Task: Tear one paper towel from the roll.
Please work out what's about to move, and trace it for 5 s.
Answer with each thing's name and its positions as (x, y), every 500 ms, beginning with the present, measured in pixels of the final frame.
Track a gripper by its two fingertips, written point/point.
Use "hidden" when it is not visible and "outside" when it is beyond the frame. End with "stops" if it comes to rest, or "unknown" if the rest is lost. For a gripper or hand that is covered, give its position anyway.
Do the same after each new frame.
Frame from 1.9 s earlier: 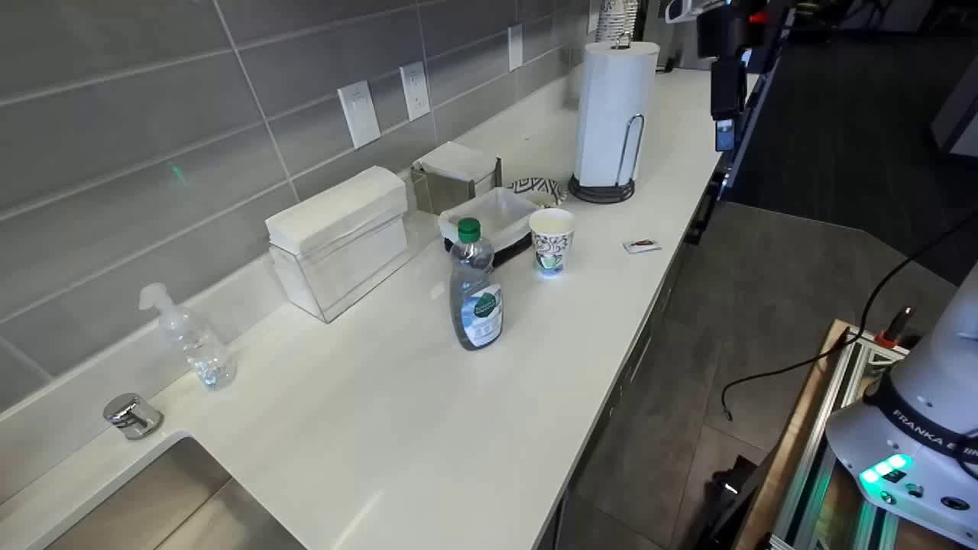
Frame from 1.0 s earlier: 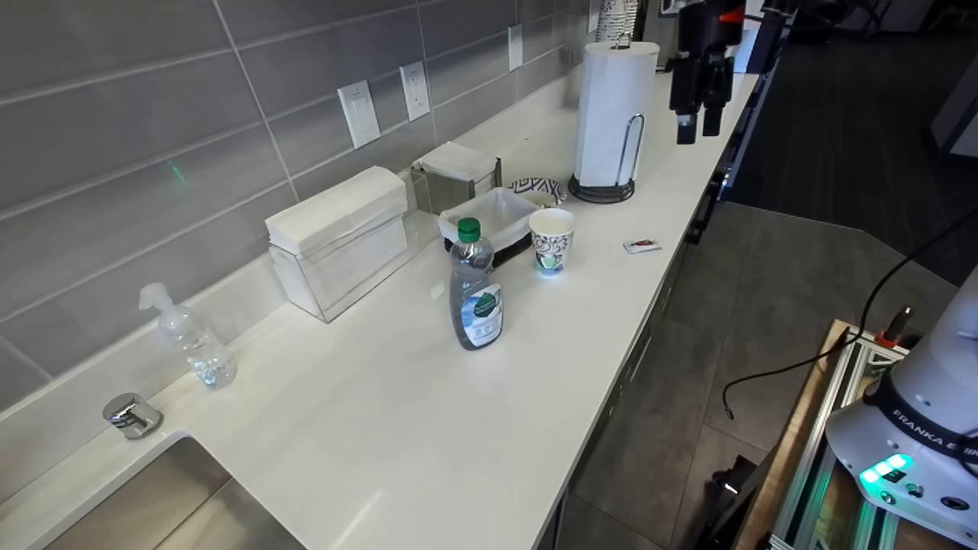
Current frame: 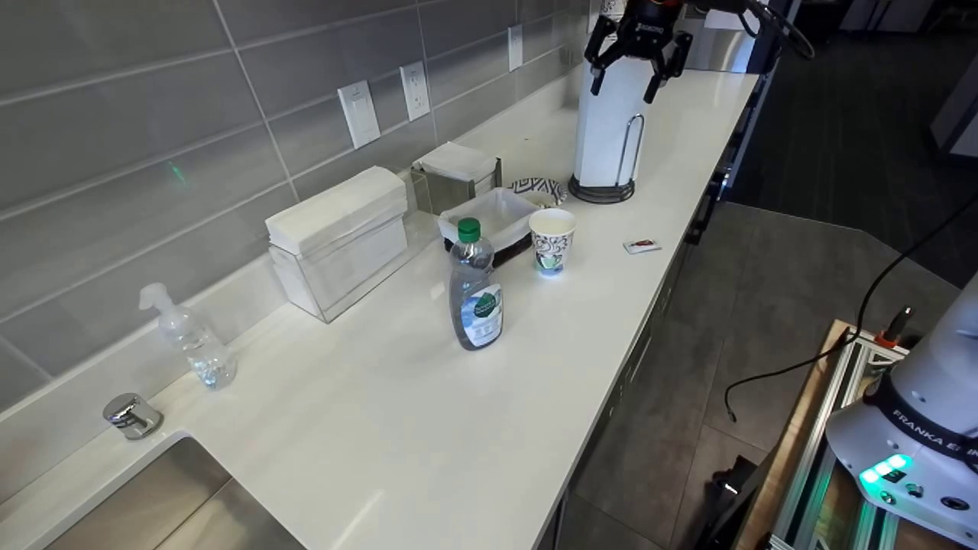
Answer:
gripper: (646, 101)/(597, 94) (648, 80)/(602, 65) (651, 74)/(606, 56) (652, 68)/(613, 47) (640, 69)/(602, 49) (631, 73)/(598, 55) (625, 75)/(597, 61) (613, 73)/(602, 68) (622, 79)/(622, 79) (639, 73)/(639, 73) (658, 63)/(657, 63)

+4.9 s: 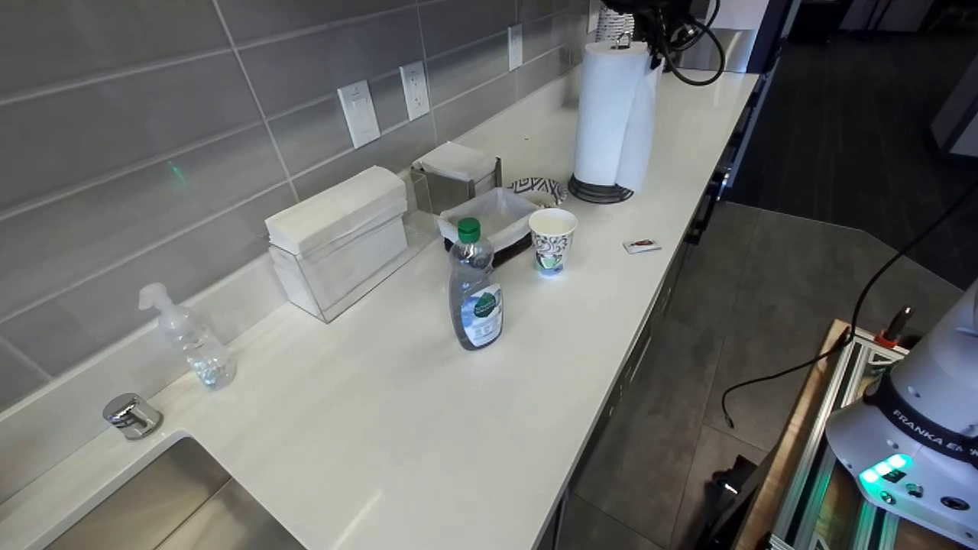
white paper towel sheet: (628, 122) (635, 116) (650, 107) (676, 95) (685, 98) (686, 107) (684, 115) (675, 124) (667, 133) (661, 139) (654, 147)
gripper: (655, 64)/(654, 64) (670, 58)/(670, 58) (693, 49)/(692, 49) (736, 45)/(736, 45) (760, 50)/(759, 49) (757, 61)/(757, 61) (724, 82)/(723, 82) (692, 114)/(692, 114) (676, 143)/(676, 143) (673, 156)/(673, 156) (659, 169)/(659, 169)

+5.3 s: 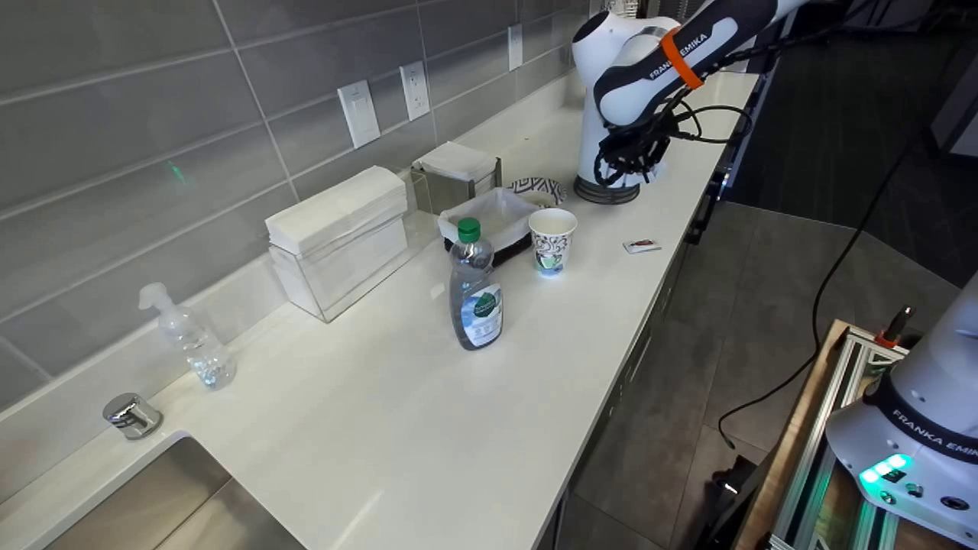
white paper towel sheet: (648, 153) (642, 159) (636, 164) (630, 165) (617, 164) (604, 167) (594, 181) (584, 186) (562, 178) (551, 172) (531, 174)
gripper: (649, 178)/(649, 178) (637, 186)/(637, 186) (629, 197)/(628, 197) (611, 196)/(610, 196) (586, 176)/(586, 176) (564, 170)/(564, 170) (555, 166)/(555, 166) (544, 154)/(544, 154) (539, 131)/(538, 132) (539, 131)/(539, 131) (509, 132)/(509, 132)

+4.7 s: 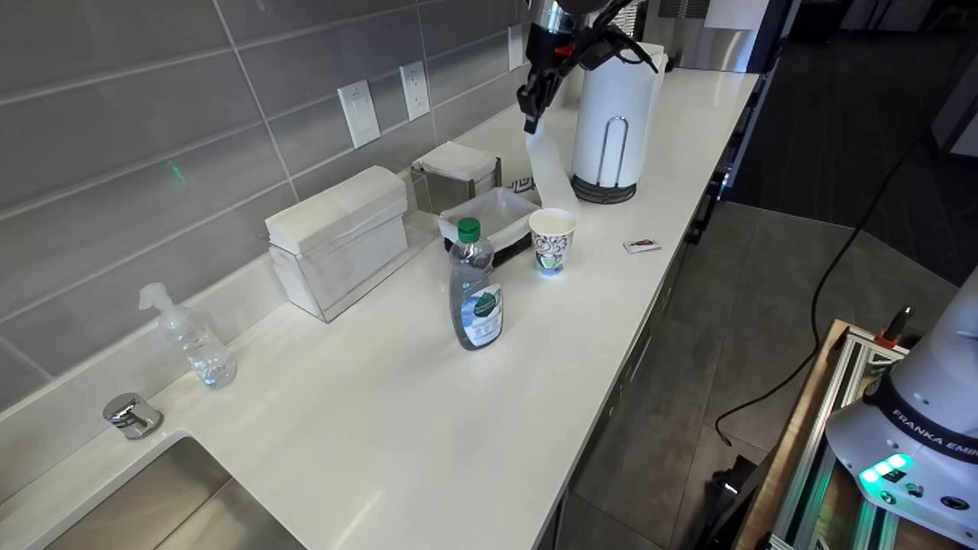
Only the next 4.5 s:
white paper towel sheet: (550, 171) (522, 175) (488, 184) (480, 195) (479, 196) (485, 208) stops
gripper: (531, 131)/(531, 131) (497, 136)/(497, 136) (464, 172)/(464, 172) (465, 194)/(465, 194) (465, 181)/(473, 189) (470, 146)/(482, 161) (475, 132)/(473, 151) (469, 122)/(460, 148) (491, 127)/(472, 153) (576, 90)/(540, 113)

